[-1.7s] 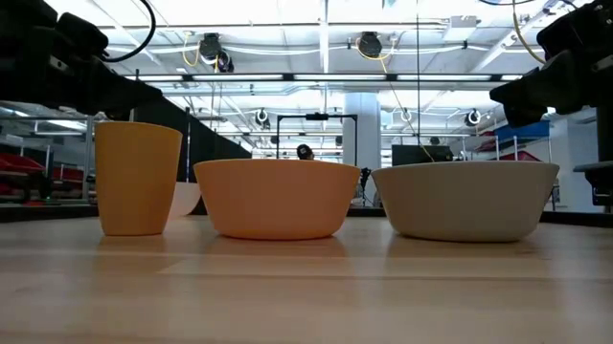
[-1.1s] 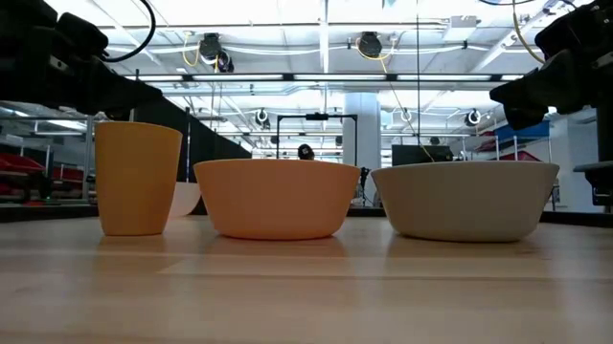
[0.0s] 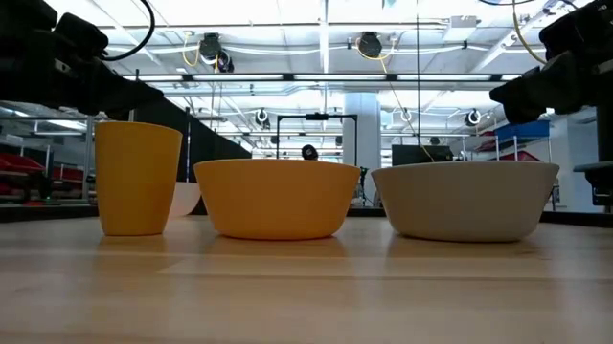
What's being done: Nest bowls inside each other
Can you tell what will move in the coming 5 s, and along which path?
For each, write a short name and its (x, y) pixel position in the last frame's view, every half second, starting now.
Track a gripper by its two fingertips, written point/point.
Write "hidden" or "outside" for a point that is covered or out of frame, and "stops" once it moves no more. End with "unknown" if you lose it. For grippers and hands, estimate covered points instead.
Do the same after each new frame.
robot's left gripper: (162, 95)/(162, 95) (166, 76)/(166, 76) (167, 71)/(167, 71) (175, 42)/(175, 42) (196, 39)/(196, 39) (190, 32)/(190, 32) (187, 43)/(187, 43) stops
robot's right gripper: (491, 95)/(491, 95) (476, 81)/(476, 81) (471, 57)/(471, 57) (447, 46)/(447, 46) (387, 55)/(387, 55) (350, 58)/(350, 58) (325, 95)/(325, 95) (331, 108)/(331, 108) (319, 143)/(317, 145) (315, 160)/(316, 163) (312, 178)/(314, 181)

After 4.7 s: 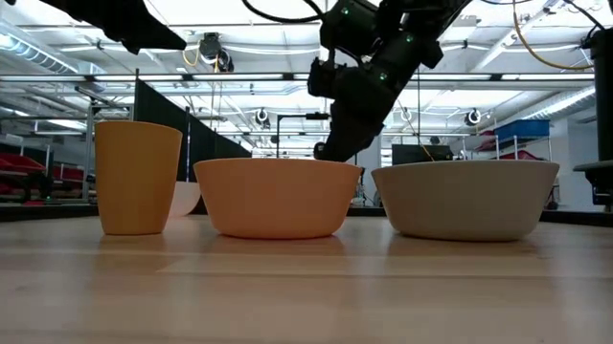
orange bowl: (278, 198) (280, 197) (283, 173) (291, 145) (316, 99) (335, 62) (334, 56) (338, 57) (349, 58) (360, 58) (403, 29)
translucent pale pink bowl: (161, 199) (161, 199) (161, 199) (161, 199) (161, 199) (161, 199) (161, 199) (162, 198) (166, 197) (170, 195) (195, 174)
beige bowl: (466, 201) (466, 201) (477, 200) (487, 200) stops
robot's left gripper: (186, 45)/(186, 45) (186, 45)/(186, 45) (186, 46)/(186, 46) (185, 54)/(185, 54) (177, 73)/(177, 73) (171, 109)/(177, 109) (161, 158)/(174, 160) (160, 183)/(170, 185) (167, 196)/(174, 196) (174, 195)/(174, 195) (200, 163)/(200, 163)
robot's right gripper: (316, 169)/(317, 172) (308, 183)/(310, 185) (304, 194)/(304, 195) (283, 117)/(283, 117) (311, 48)/(311, 48) (316, 44)/(316, 44) (313, 39)/(313, 39) (315, 40)/(315, 40) (316, 41)/(316, 41) (326, 51)/(326, 51) (361, 15)/(361, 15)

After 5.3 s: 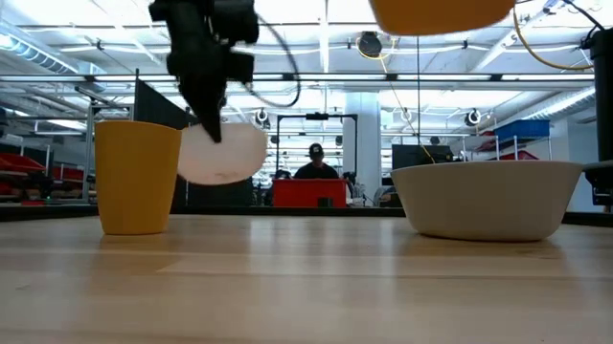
orange bowl: (441, 0) (448, 0) (446, 0) (446, 0) (446, 0) (435, 9) (379, 52) (323, 95) (304, 129) (293, 147) (289, 177)
translucent pale pink bowl: (218, 154) (252, 112) (270, 167) (284, 174) (288, 179) (292, 197) stops
robot's left gripper: (219, 141)/(219, 141) (243, 94)/(243, 94) (258, 149)/(258, 149) (269, 157)/(269, 157) (276, 159)/(273, 157) (257, 146)/(247, 135) (238, 24)/(234, 17) outside (213, 4)/outside stops
robot's right gripper: outside outside outside outside outside outside outside (303, 67)/(303, 67) (287, 120)/(287, 120) (277, 130)/(277, 130) (279, 129)/(279, 132)

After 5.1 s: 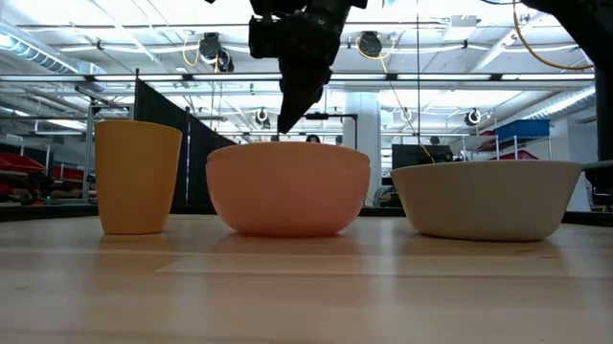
beige bowl: (487, 200) (487, 200) (487, 200) (487, 200) (487, 200) (487, 200) (478, 190) (457, 143) (420, 92) (333, 52) (298, 27)
robot's left gripper: outside outside (337, 35)/(332, 34) (390, 81)/(372, 90) (433, 126)/(413, 142) (445, 165)/(424, 181) (454, 169)/(451, 172) (456, 156)/(456, 156) (381, 69)/(381, 69) (293, 21)/(293, 21) outside
robot's right gripper: (282, 128)/(282, 132) (368, 36)/(366, 46) outside outside outside outside outside outside (398, 18)/(402, 19) (427, 84)/(433, 84) (463, 163)/(468, 162)

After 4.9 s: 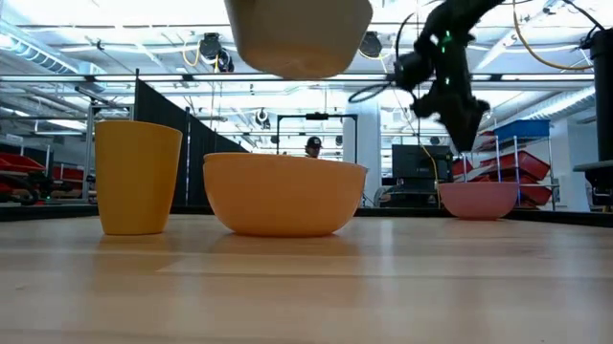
beige bowl: (298, 27) (298, 26) (295, 32) (296, 59) (296, 109) (299, 128) (288, 159) (284, 178) stops
dark pink bowl: (478, 200) (478, 200) (478, 200) (477, 199) (467, 191) (443, 158) (442, 140) (413, 116) (362, 85) (327, 96) (303, 128)
robot's left gripper: outside outside outside (269, 18)/(269, 18) (258, 95)/(258, 95) (269, 93)/(269, 93) (263, 127)/(255, 126) (258, 101)/(240, 96) (233, 6)/(223, 0) outside outside
robot's right gripper: (460, 153)/(466, 153) (462, 174)/(468, 173) (458, 177)/(465, 176) (459, 198)/(463, 197) (448, 191)/(448, 191) (428, 147)/(428, 147) (427, 128)/(427, 128) (401, 105)/(401, 105) (351, 35)/(351, 35) (302, 82)/(302, 82) (288, 101)/(289, 105)

